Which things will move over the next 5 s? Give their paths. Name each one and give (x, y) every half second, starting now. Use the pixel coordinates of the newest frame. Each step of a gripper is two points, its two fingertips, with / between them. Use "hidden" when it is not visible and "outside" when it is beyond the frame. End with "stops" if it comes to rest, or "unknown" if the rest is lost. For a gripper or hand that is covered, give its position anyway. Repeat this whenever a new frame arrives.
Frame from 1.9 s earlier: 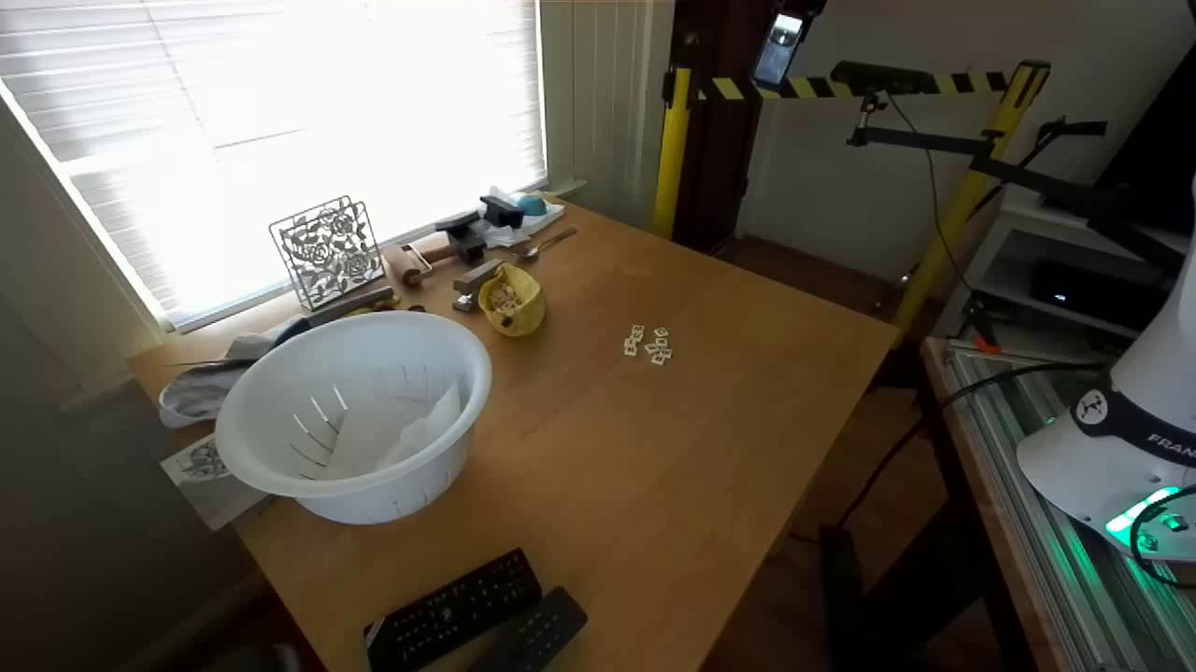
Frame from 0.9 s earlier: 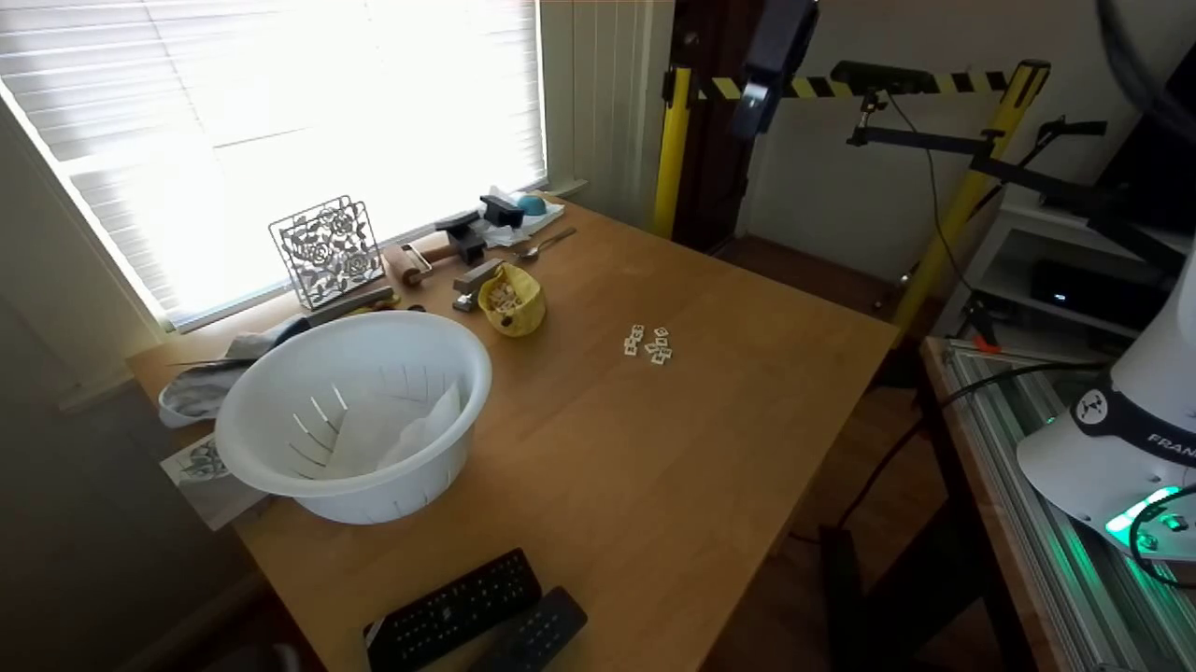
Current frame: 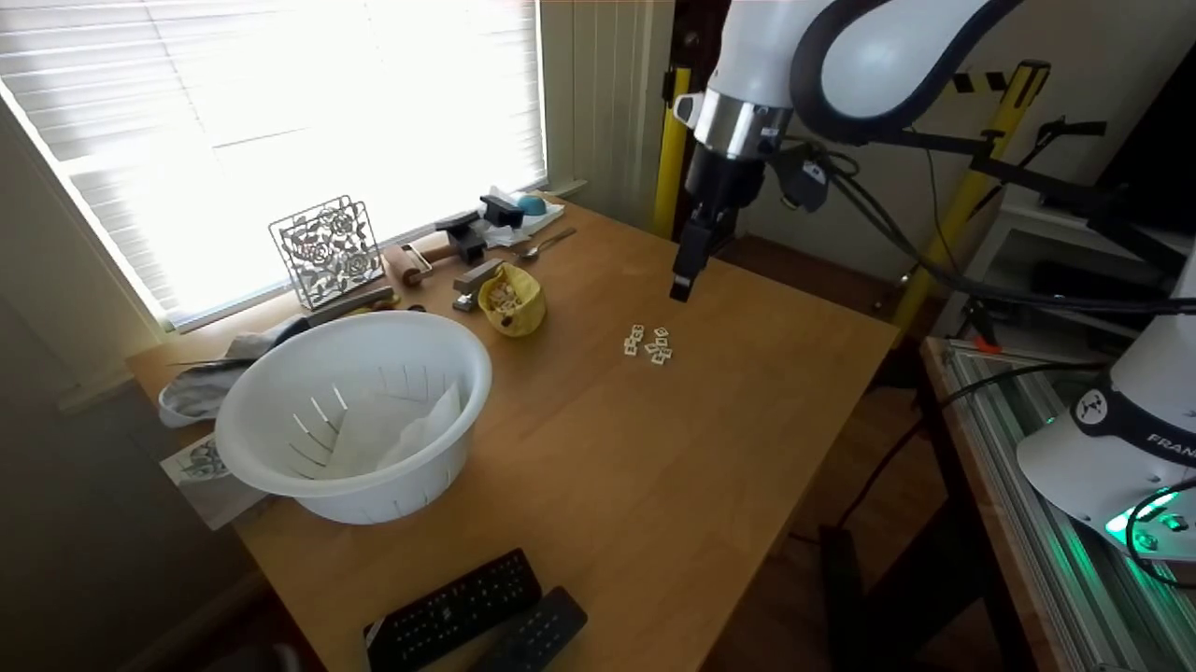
gripper: (695, 267)/(678, 296) (704, 288)/(688, 319) (702, 289)/(686, 320) (681, 301)/(669, 324) (653, 330)/(650, 337) (646, 345)/(646, 346) (647, 348)/(647, 349) (648, 349)/(648, 349) (647, 351)/(647, 351) (640, 359)/(640, 359) (636, 360)/(635, 361)

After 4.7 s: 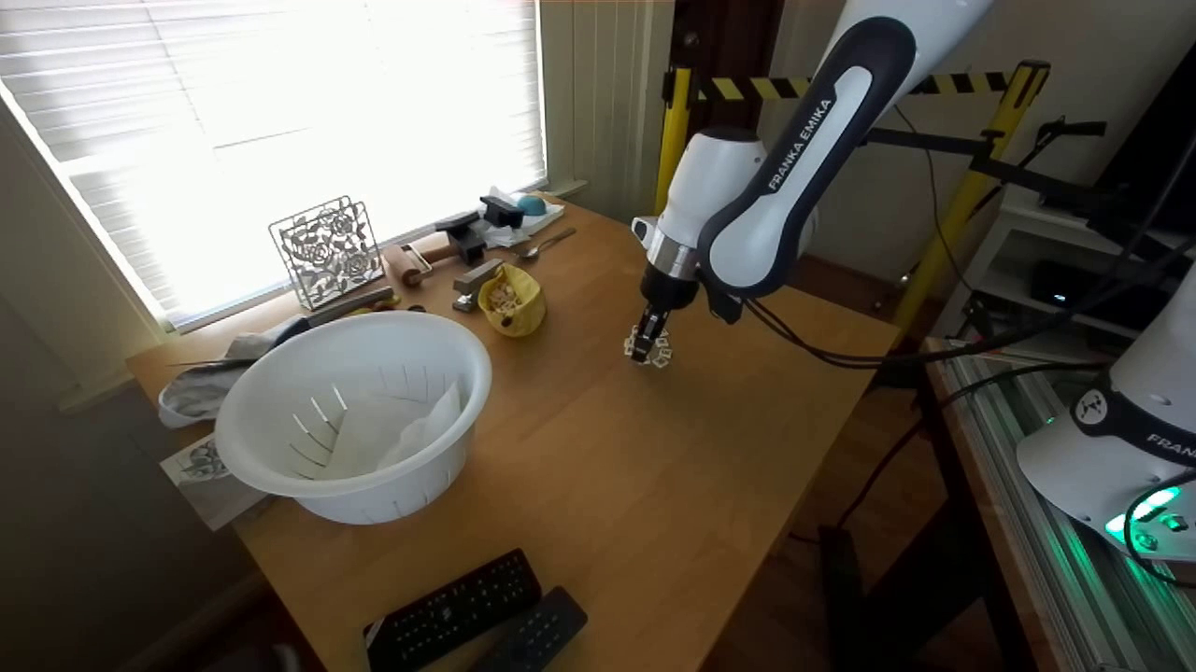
gripper: (638, 360)/(638, 360) (635, 361)/(635, 361) (633, 362)/(633, 362) (628, 350)/(627, 350) (628, 329)/(628, 329) (658, 333)/(658, 333) (671, 332)/(671, 332) (674, 338)/(675, 338) stops

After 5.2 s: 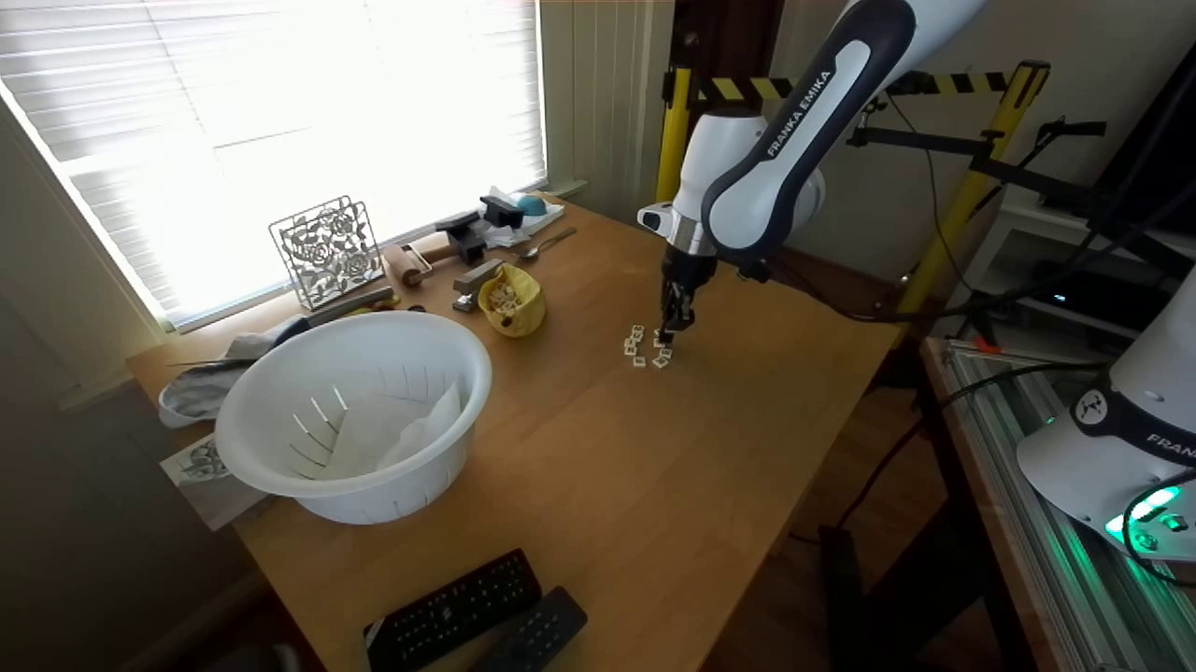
small letter tile: (660, 343) (658, 343) (655, 348) (652, 352) (647, 354) (642, 353) stops
gripper: (665, 342)/(665, 342) (664, 343)/(664, 343) (660, 347)/(661, 348) (656, 353)/(656, 354) (651, 354)/(651, 354) (645, 353)/(645, 354) (645, 354)/(645, 354) (645, 354)/(645, 355) (644, 355)/(645, 355) (642, 351)/(642, 351) (645, 330)/(645, 330)

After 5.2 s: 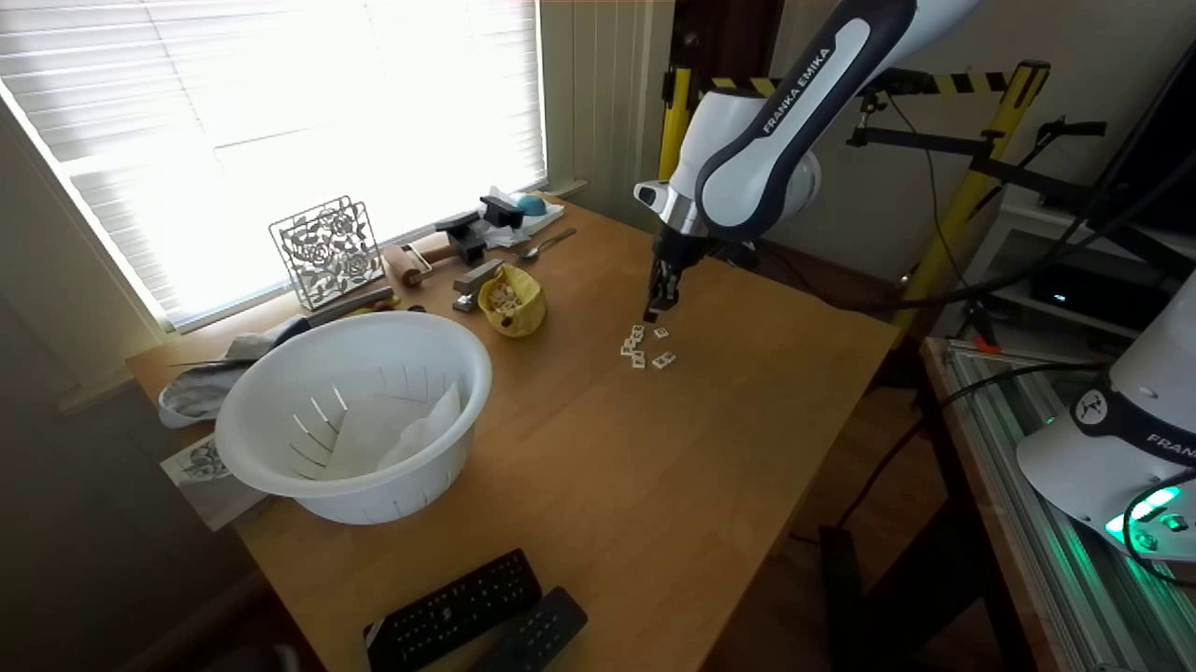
gripper: (649, 321)/(649, 321) (658, 315)/(658, 315) (662, 318)/(662, 318) (660, 322)/(660, 322) (662, 325)/(661, 325) (666, 327)/(666, 327) (664, 331)/(664, 331) (661, 334)/(661, 334) (660, 342)/(660, 342) (670, 340)/(670, 340) (674, 336)/(674, 336)

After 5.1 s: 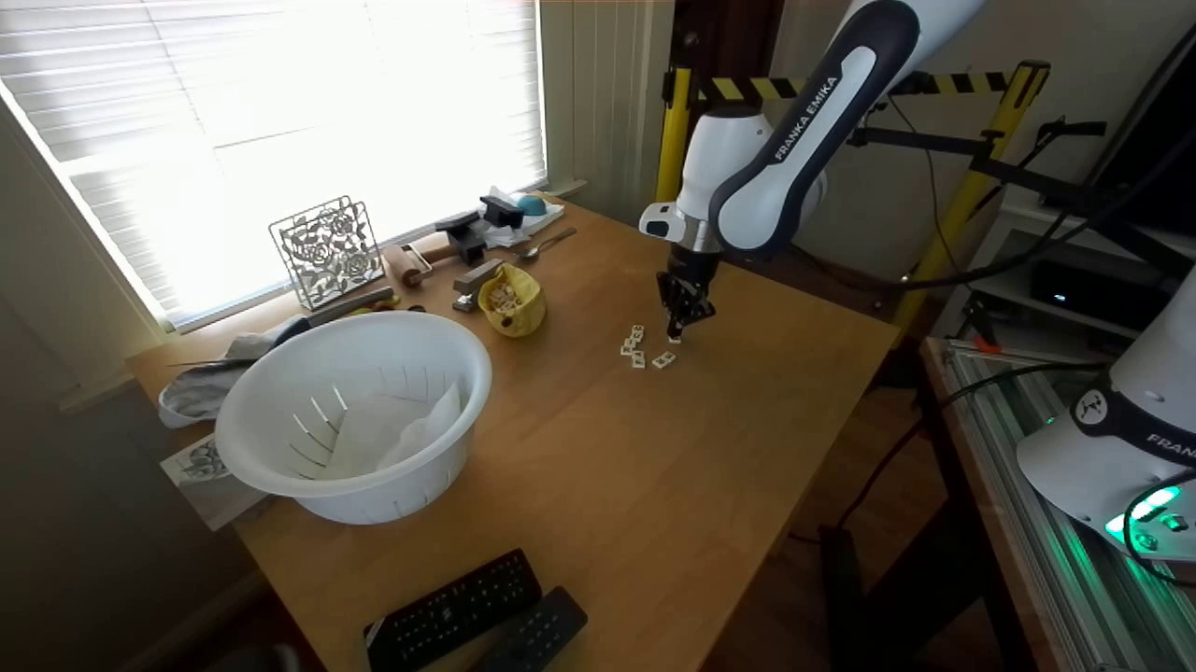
small letter tile: (675, 338) (675, 338) (675, 338) (675, 338) (675, 338) (675, 338) (675, 338) (673, 338) (667, 342) (653, 343) (639, 343)
gripper: (674, 336)/(674, 336) (674, 330)/(675, 330) (675, 311)/(675, 311) (676, 314)/(676, 314) (678, 323)/(678, 323) (681, 330)/(681, 331) (681, 337)/(680, 337) (677, 341)/(677, 341) (671, 345)/(671, 345) (658, 345)/(658, 346) (644, 345)/(644, 346)

